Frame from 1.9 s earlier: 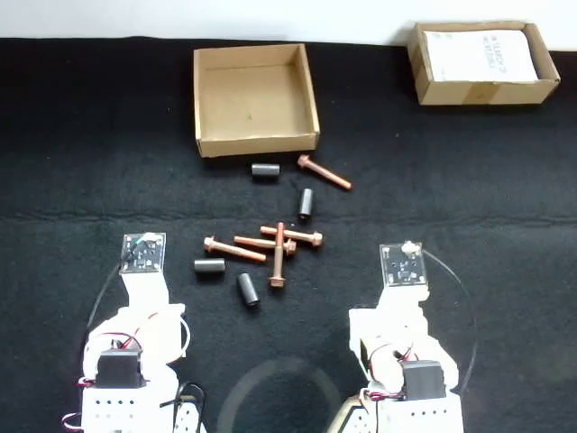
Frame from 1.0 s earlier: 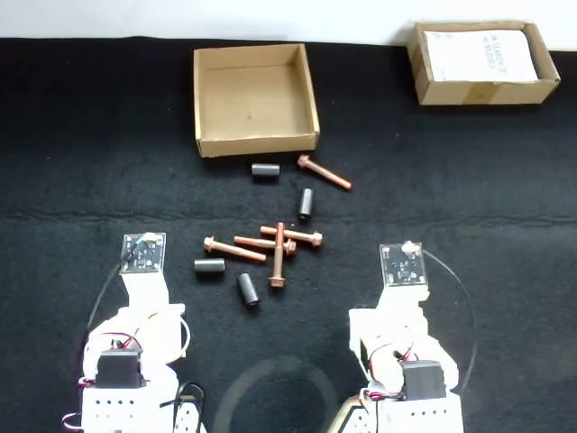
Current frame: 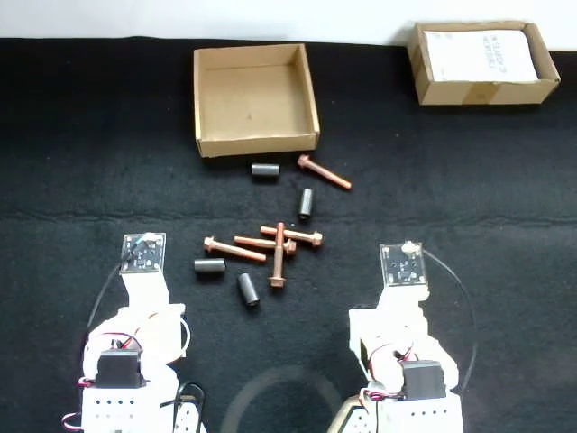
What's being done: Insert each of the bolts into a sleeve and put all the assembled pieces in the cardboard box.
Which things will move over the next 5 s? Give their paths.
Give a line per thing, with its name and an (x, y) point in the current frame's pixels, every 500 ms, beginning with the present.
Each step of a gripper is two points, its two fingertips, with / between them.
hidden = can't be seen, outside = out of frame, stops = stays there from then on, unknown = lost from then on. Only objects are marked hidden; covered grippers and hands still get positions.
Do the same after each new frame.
left gripper: (150, 314)/(157, 314) (150, 314)/(157, 314) (148, 308)/(156, 308) (142, 279)/(149, 278) (136, 265)/(144, 264) (138, 264)/(146, 264) (129, 266)/(137, 265) (109, 267)/(117, 265) (113, 247)/(121, 246) (123, 223)/(131, 222) (135, 201)/(143, 201)
right gripper: (379, 318)/(386, 318) (379, 318)/(386, 318) (379, 318)/(386, 318) (379, 318)/(386, 318) (379, 318)/(386, 318) (379, 318)/(386, 318) (375, 304)/(383, 304) (369, 281)/(377, 281) (383, 262)/(391, 261) (401, 243)/(410, 242) (405, 226)/(415, 225)

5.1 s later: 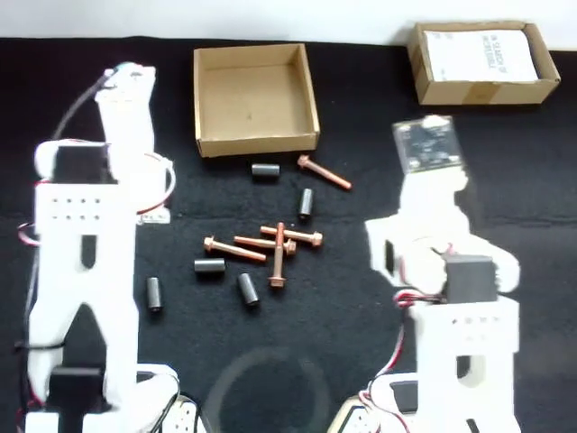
black sleeve: (306, 203) (306, 203) (306, 203) hidden hidden (306, 203) (306, 203) hidden hidden hidden (453, 258)
left gripper: (139, 198)/(147, 198) (151, 210)/(159, 210) (157, 218)/(165, 218) (160, 220)/(170, 220) (160, 222)/(173, 222) (158, 222)/(174, 222) (157, 223)/(177, 223) (162, 223)/(184, 223) (172, 228)/(193, 228) stops
right gripper: (394, 226)/(404, 224) (337, 212)/(347, 209) (314, 207)/(331, 205) (308, 201)/(328, 201) (301, 199)/(322, 199) (296, 198)/(317, 198) (297, 199)/(314, 200) (301, 194)/(315, 195) (311, 141)/(327, 141) (393, 125)/(417, 125) (434, 234)/(456, 237)

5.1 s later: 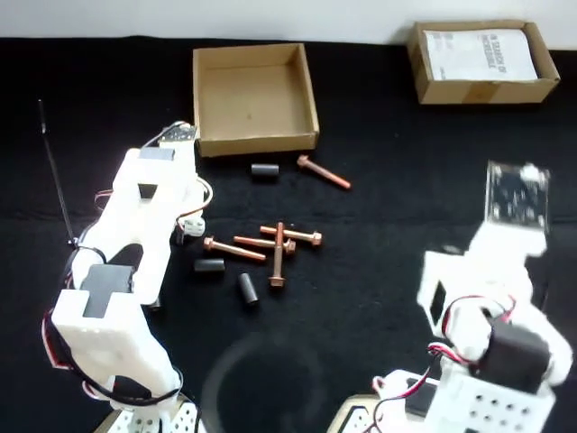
black sleeve: (453, 258) hidden hidden hidden hidden hidden hidden hidden hidden hidden (398, 247)
copper bolt: (324, 172) (324, 172) (324, 172) (324, 172) (324, 172) (323, 175) (324, 182) (336, 192) (325, 191) (314, 190) (273, 137)
left gripper: (174, 229)/(195, 229) (194, 218)/(217, 220) (253, 183)/(275, 181) (304, 177)/(323, 169) (303, 171)/(317, 161) (306, 169)/(316, 161) (313, 170)/(323, 166) (331, 177)/(341, 177) (321, 175)/(330, 175) (310, 173)/(320, 173) (268, 117)/(280, 117)
right gripper: (443, 255)/(464, 259) (476, 305)/(494, 310) (485, 314)/(502, 321) (486, 317)/(503, 324) (486, 317)/(503, 324) (483, 316)/(501, 322) (477, 313)/(495, 319) (474, 312)/(492, 318) (466, 309)/(485, 315) (458, 307)/(477, 311) (395, 252)/(422, 253)

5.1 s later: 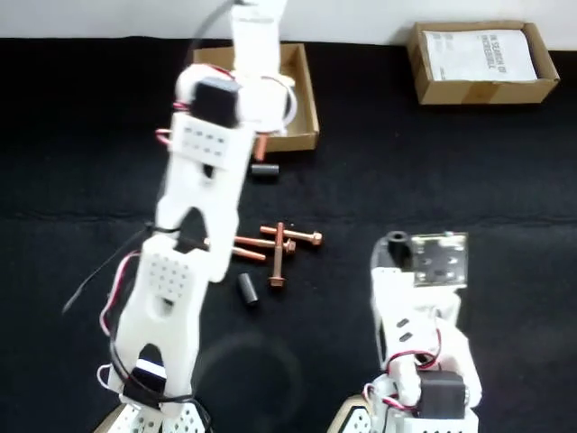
black sleeve: (398, 247) (375, 235) (323, 217) (310, 226) (311, 226) (311, 226) hidden hidden hidden hidden hidden
copper bolt: (264, 125) (175, 129) (175, 188) (239, 182) (268, 156) (303, 177) (322, 184) (328, 182) (326, 182) (321, 188) (317, 197)
left gripper: (260, 105)/(271, 106) (172, 101)/(186, 103) (170, 170)/(184, 174) (228, 159)/(245, 165) (253, 134)/(270, 140) (294, 158)/(310, 167) (318, 167)/(334, 177) (326, 165)/(341, 175) (323, 164)/(339, 174) (316, 172)/(332, 182) (310, 186)/(329, 192)
right gripper: (381, 240)/(410, 241) (362, 228)/(386, 227) (307, 212)/(331, 205) (297, 221)/(321, 216) (297, 221)/(322, 216) (297, 221)/(322, 217) (301, 223)/(325, 220) stops

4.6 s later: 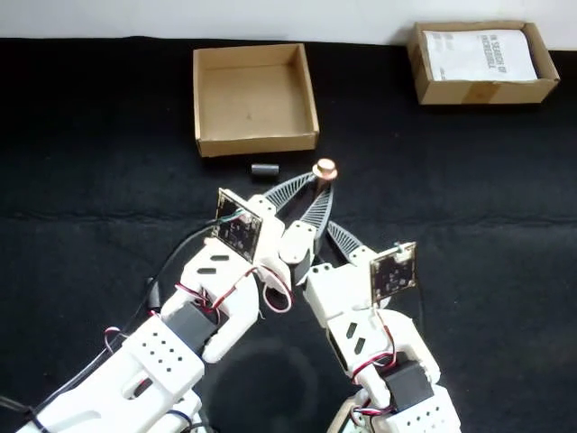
black sleeve: hidden hidden hidden (327, 222) (324, 170) (312, 120) hidden hidden hidden hidden hidden
copper bolt: (320, 190) (316, 198) (321, 213) (327, 220) (325, 170) (306, 112) (297, 97) hidden hidden hidden hidden
left gripper: (315, 175)/(331, 185) (309, 189)/(329, 194) (288, 217)/(311, 228) (253, 236)/(274, 247) (163, 231)/(171, 230) (90, 260)/(98, 258) (61, 289)/(68, 285) stops
right gripper: (302, 224)/(326, 221) (303, 226)/(327, 225) (307, 223)/(333, 221) (313, 215)/(340, 212) (310, 165)/(338, 163) (291, 108)/(317, 104) (286, 97)/(307, 88) (293, 107)/(307, 93) (290, 114)/(300, 100) (275, 129)/(287, 115) (259, 145)/(273, 130)

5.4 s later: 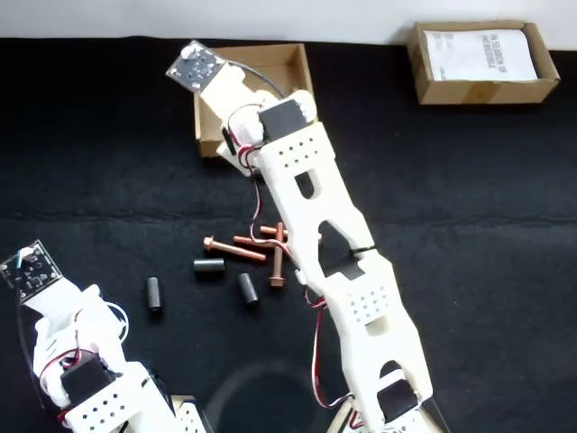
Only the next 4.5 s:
right gripper: (247, 157)/(262, 142) (254, 182)/(266, 161) (262, 177)/(274, 156) (270, 171)/(281, 152) (251, 180)/(261, 159) (254, 182)/(265, 160) (261, 181)/(270, 163) (264, 166)/(272, 152) (267, 137)/(277, 121) (317, 75)/(342, 57)

